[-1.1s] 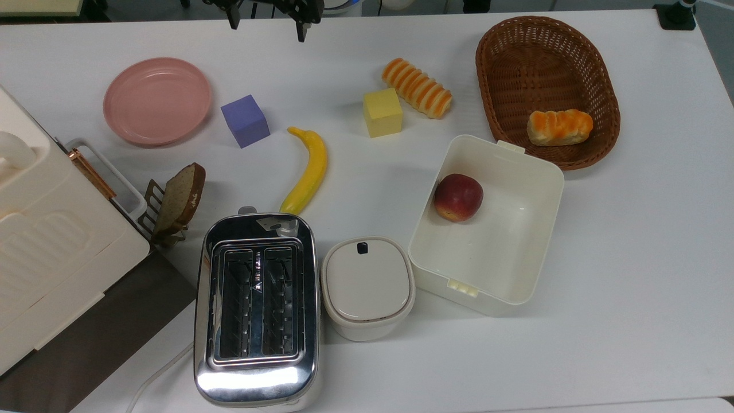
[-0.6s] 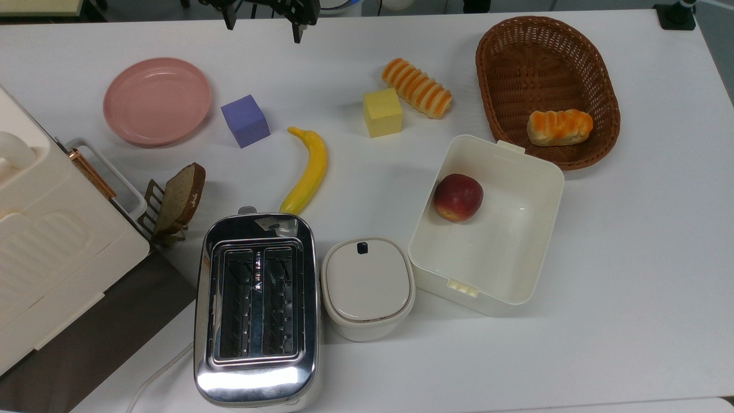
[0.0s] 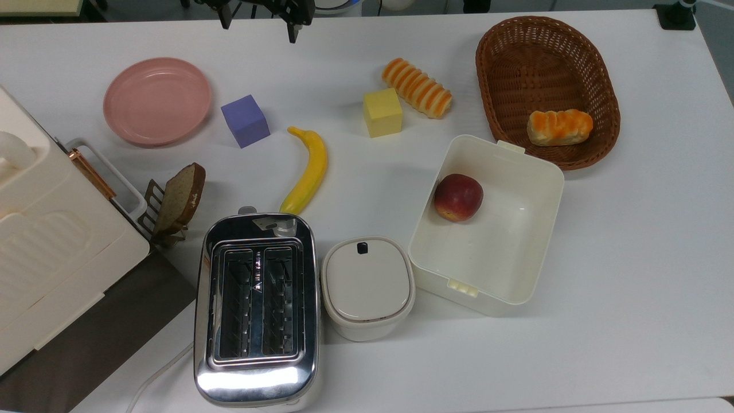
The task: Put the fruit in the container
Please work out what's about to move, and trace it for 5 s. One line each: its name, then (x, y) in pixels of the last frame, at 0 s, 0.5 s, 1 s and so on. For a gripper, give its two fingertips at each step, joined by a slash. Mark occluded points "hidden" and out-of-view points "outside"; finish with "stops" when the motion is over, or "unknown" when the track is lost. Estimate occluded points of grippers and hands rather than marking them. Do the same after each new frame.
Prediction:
gripper: (230, 25)/(290, 38) (230, 25)/(290, 38) (230, 26)/(291, 39) (230, 26)/(291, 39) (230, 26)/(291, 39) (230, 27)/(291, 39) (230, 27)/(291, 39) (238, 31)/(298, 40) (237, 49)/(293, 59) (226, 106)/(277, 116) (236, 136)/(284, 146)

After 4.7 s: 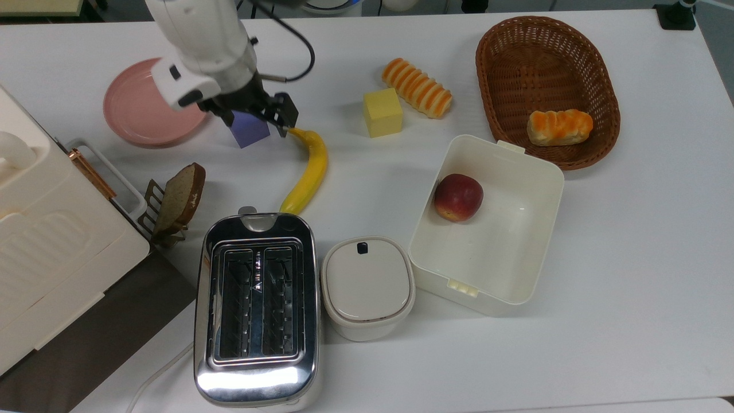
yellow banana: (310, 172) (310, 172) (310, 172) (310, 172) (303, 162) (340, 136) (418, 121) (474, 142) (486, 219) (486, 235) (485, 236)
gripper: (233, 122)/(282, 131) (244, 145)/(292, 154) (278, 163)/(325, 173) (296, 172)/(332, 181) (301, 170)/(317, 174) (320, 127)/(338, 131) (416, 112)/(435, 119) (479, 138)/(499, 148) (457, 155)/(493, 185) (430, 138)/(479, 170) (373, 68)/(434, 80)

